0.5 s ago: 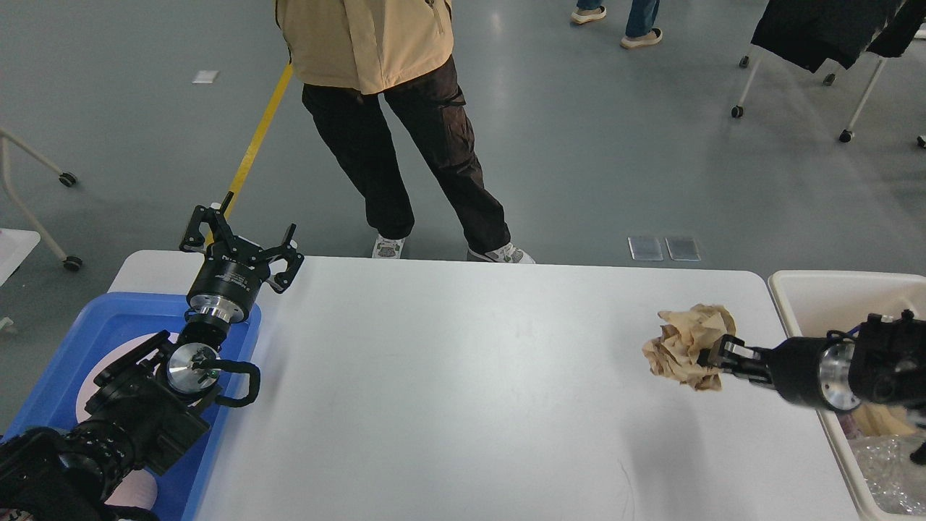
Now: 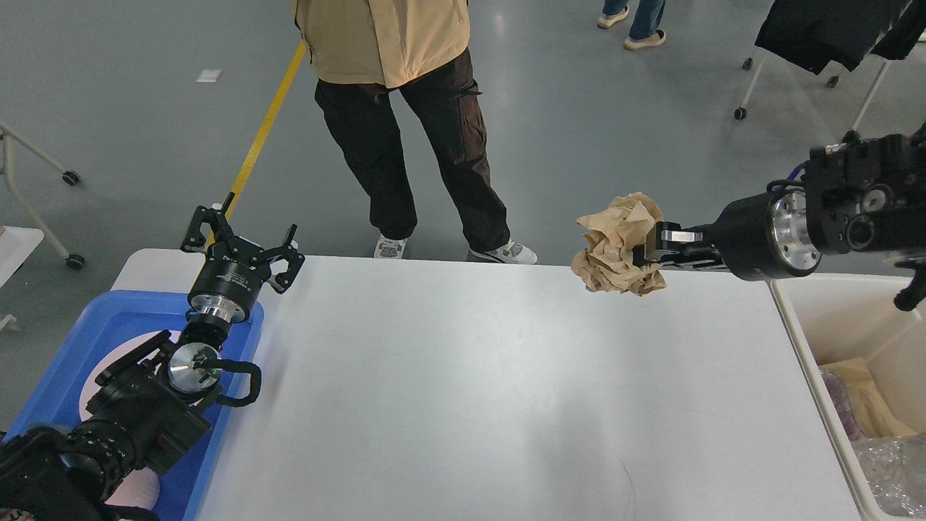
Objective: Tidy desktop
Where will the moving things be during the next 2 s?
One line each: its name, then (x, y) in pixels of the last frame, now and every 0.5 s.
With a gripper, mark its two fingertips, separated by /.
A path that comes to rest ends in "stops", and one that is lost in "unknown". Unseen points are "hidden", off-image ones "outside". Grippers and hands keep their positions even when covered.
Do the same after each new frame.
crumpled brown paper: (619, 245) (817, 313) (875, 362) (839, 399) hidden
robot's right gripper: (650, 266)/(650, 266) (871, 321)/(871, 321) (871, 351)/outside (852, 292)/(911, 321) (787, 204)/(770, 255)

